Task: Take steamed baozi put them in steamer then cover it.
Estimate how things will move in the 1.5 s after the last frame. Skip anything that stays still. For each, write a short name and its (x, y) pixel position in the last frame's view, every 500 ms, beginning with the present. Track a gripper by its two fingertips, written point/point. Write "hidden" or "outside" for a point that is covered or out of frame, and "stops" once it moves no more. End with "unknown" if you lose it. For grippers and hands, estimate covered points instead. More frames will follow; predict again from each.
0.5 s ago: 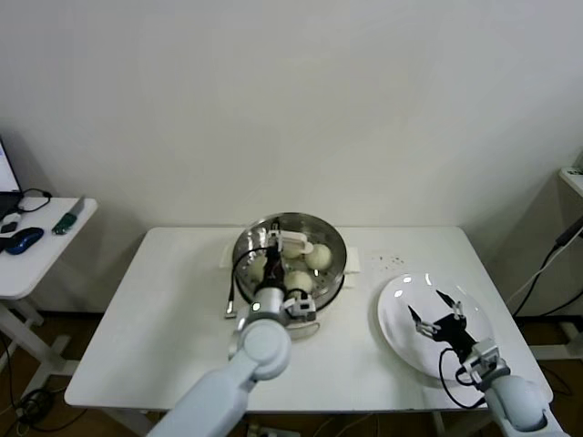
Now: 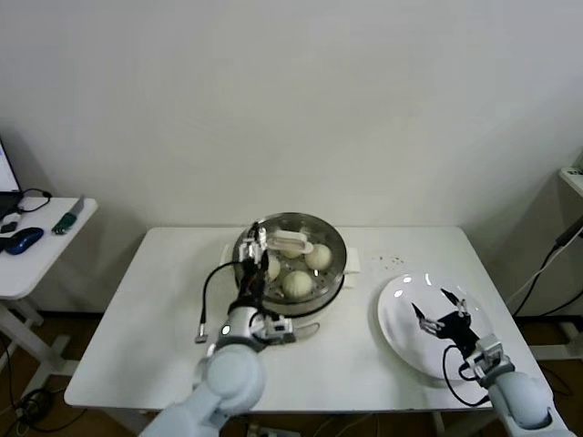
robot's left gripper: (260, 221)/(270, 248) (178, 237)/(207, 259) (136, 275)/(178, 283) (123, 301)/(166, 301)

